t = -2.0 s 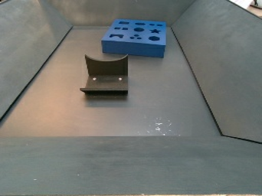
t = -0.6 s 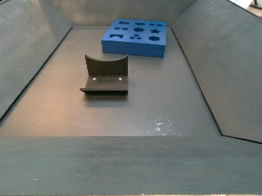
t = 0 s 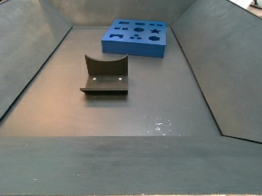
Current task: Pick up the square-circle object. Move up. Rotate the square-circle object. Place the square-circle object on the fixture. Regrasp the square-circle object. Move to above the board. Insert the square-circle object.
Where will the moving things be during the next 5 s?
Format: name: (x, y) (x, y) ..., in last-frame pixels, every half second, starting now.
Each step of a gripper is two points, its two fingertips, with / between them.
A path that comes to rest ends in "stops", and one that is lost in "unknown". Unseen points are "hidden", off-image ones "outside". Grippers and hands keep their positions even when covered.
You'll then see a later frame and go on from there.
red square-circle peg: hidden hidden hidden (149, 1) (153, 3) (154, 4) (154, 5) (153, 4) (152, 4) (151, 4) (155, 5)

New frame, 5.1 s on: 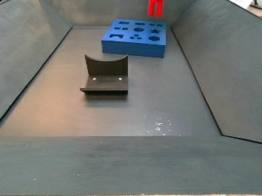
red square-circle peg: (156, 6) (158, 7) (157, 7) (156, 8) (154, 8) (155, 9) (151, 11) (157, 12) (158, 14) (158, 17) (157, 21)
gripper: outside outside/(160, 1) outside/(160, 2) outside/(159, 2) (156, 0)/(156, 3) (157, 1)/(157, 4) (153, 5)/(153, 8) (159, 7)/(159, 9) (159, 8)/(160, 11) (163, 13)/(163, 16) (159, 18)/(159, 21)

